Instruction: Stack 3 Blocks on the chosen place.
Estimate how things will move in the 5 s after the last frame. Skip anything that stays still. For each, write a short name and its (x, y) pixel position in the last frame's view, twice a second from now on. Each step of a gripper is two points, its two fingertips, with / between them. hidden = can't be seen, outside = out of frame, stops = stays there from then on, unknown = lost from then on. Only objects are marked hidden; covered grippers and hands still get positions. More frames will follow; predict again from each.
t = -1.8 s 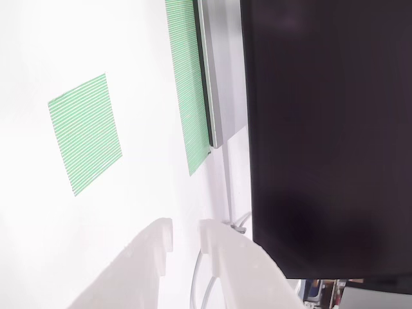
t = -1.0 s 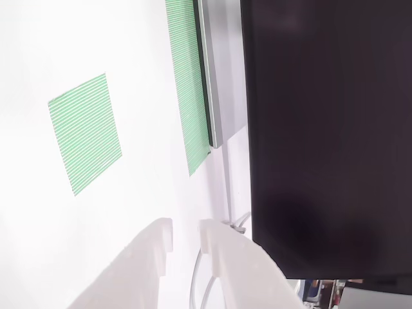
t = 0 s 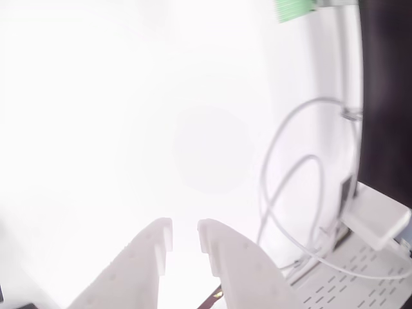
smooth black cube: hidden hidden hidden (223, 161) (272, 167) (273, 207) (252, 229) (252, 228) (252, 228) (252, 224) (254, 222)
smooth black cube: hidden hidden hidden (204, 306) (227, 308) hidden hidden hidden hidden hidden hidden
white gripper: (169, 219)/(201, 220) (169, 219)/(252, 219) (169, 218)/(303, 217) (169, 218)/(346, 217) (169, 218)/(357, 218) (169, 218)/(357, 218) (166, 218)/(347, 216) stops

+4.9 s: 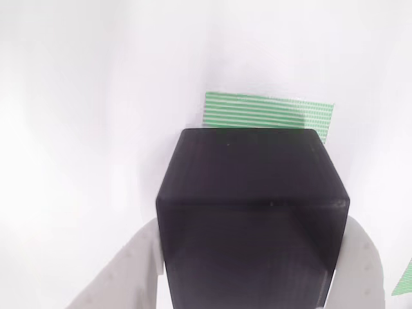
smooth black cube: (252, 221) (260, 227) (275, 189) (303, 84) hidden hidden hidden hidden hidden hidden hidden
smooth black cube: hidden hidden hidden hidden (113, 256) (272, 211) (247, 199) (253, 252) (251, 248) stops
white gripper: (166, 218)/(346, 216) (168, 218)/(363, 219) (169, 218)/(377, 221) (169, 218)/(383, 222) (169, 218)/(382, 222) (169, 218)/(382, 221) (168, 218)/(376, 221) (167, 218)/(350, 217) (165, 218)/(341, 216) stops

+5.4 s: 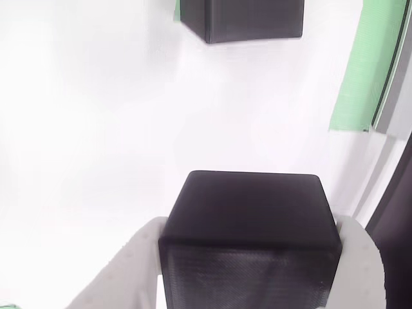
smooth black cube: (239, 5) (227, 104) (227, 133) (228, 162) (230, 171) (232, 176) (234, 180) (68, 295) (7, 307) (4, 307) hidden
smooth black cube: (251, 248) (251, 248) (251, 248) (251, 248) (254, 245) (257, 241) (261, 237) hidden hidden hidden hidden
textured black cube: hidden hidden hidden hidden hidden hidden hidden (232, 0) (282, 153) (296, 178) (273, 200)
white gripper: (165, 218)/(341, 216) (165, 218)/(341, 216) (165, 218)/(341, 216) (165, 218)/(341, 216) (166, 218)/(351, 217) (168, 218)/(362, 219) (169, 218)/(374, 220) (169, 218)/(379, 221) (169, 217)/(388, 222) stops

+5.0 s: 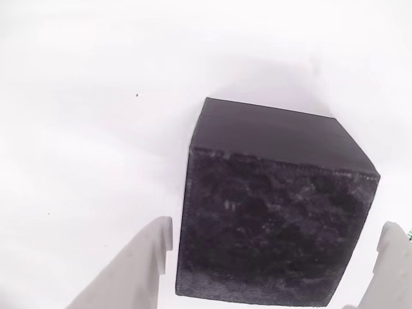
smooth black cube: hidden hidden (106, 306) (166, 189) (225, 73) (267, 2) (278, 14) (273, 32) (261, 45) (249, 57) (275, 43)
textured black cube: (273, 200) (253, 212) (253, 213) (253, 213) (253, 214) (253, 214) (253, 214) (253, 214) (254, 215) (255, 216) (284, 198)
white gripper: (169, 217)/(388, 222) (165, 217)/(346, 216) (165, 217)/(346, 216) (165, 217)/(346, 216) (165, 217)/(346, 216) (165, 218)/(346, 216) (165, 218)/(346, 216) (165, 218)/(346, 216) (166, 218)/(347, 217) (166, 218)/(350, 217) (168, 219)/(374, 221)

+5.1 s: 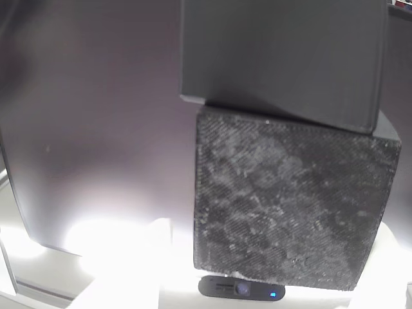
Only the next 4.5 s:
smooth black cube: hidden hidden hidden hidden (14, 142) (50, 146) (86, 150) (115, 154) stops
smooth black cube: (282, 39) (266, 32) (165, 18) (46, 32) (85, 147) (125, 150) (165, 152) (196, 155) (197, 159) (197, 159)
textured black cube: (291, 193) (280, 183) (212, 125) (137, 74) (186, 152) (231, 155) (277, 158) (313, 162) (313, 165) (313, 165)
white gripper: (168, 219)/(380, 222) (169, 218)/(366, 219) (170, 218)/(292, 219) (170, 218)/(201, 220) stops

